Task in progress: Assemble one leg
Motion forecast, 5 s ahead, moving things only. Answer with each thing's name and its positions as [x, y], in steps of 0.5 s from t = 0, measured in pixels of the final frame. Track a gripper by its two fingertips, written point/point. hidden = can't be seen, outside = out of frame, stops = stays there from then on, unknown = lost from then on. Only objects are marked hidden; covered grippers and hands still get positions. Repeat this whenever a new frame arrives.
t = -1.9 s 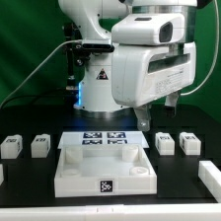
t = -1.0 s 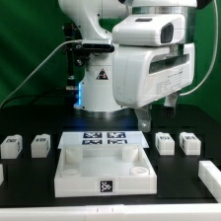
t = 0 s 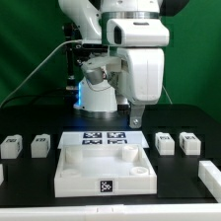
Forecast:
white square tabletop: [105, 169] [105, 169] [105, 169] [105, 169] [105, 169] [104, 169] [104, 169] [128, 176] [158, 184] [163, 185] [163, 185]
gripper: [133, 126]/[123, 116] [121, 128]/[114, 119] [106, 148]/[104, 136] [104, 159]/[103, 145] [103, 154]/[103, 148] [103, 152]/[103, 151] [103, 152]/[103, 151] [130, 158]/[130, 157] [155, 168]/[155, 166] [156, 168]/[156, 166] [157, 170]/[154, 164]

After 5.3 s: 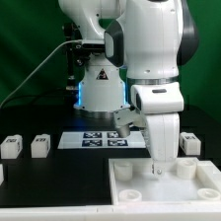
gripper: [158, 174]/[152, 161] [158, 175]/[151, 161] [160, 164]/[163, 151] [187, 148]/[210, 140] [188, 145]/[215, 139] [182, 141]/[210, 136] [185, 141]/[213, 139] [179, 141]/[206, 141] [181, 143]/[208, 143] [183, 144]/[206, 144] [189, 143]/[201, 143]

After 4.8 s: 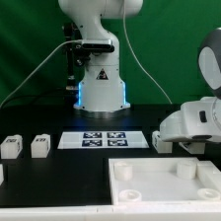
white table leg with tags: [192, 143] [192, 143] [194, 135] [202, 121] [211, 122] [214, 112] [207, 125] [213, 129] [207, 135] [207, 152] [213, 160]
gripper: [189, 143]/[201, 143] [189, 143]/[201, 143] [190, 137]/[203, 137] [195, 119]/[210, 118] [206, 116]/outside [209, 101]/outside [195, 117]/[211, 116] [208, 117]/outside [198, 123]/[214, 122] [200, 142]/[215, 140] [210, 148]/outside

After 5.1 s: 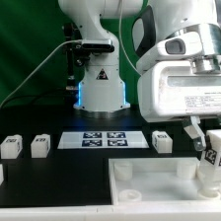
white table leg with tags: [214, 161] [210, 171] [210, 171] [209, 172] [209, 172] [209, 172] [209, 172] [209, 172] [209, 171] [212, 171] [212, 173]
gripper: [209, 149]/outside [204, 160]/[219, 159] [202, 162]/[219, 160] [192, 164]/outside [191, 164]/outside [189, 159]/outside [199, 154]/outside [197, 168]/outside [198, 169]/outside [205, 166]/outside [203, 168]/outside

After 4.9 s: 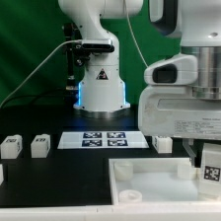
gripper: [203, 168]/outside [203, 166]/[219, 172] [218, 166]/[219, 175] [219, 163]/outside [209, 163]/outside [187, 168]/outside [196, 169]/outside [202, 167]/[219, 172] [213, 168]/[219, 175] [206, 166]/outside [191, 172]/outside

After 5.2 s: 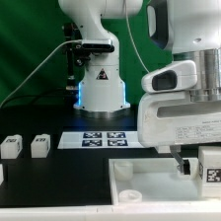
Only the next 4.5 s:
gripper: [191, 174]/outside [203, 173]/outside [202, 172]/outside [213, 173]/[219, 180] [210, 171]/outside [196, 171]/outside [193, 174]/outside [203, 174]/outside [210, 174]/outside outside

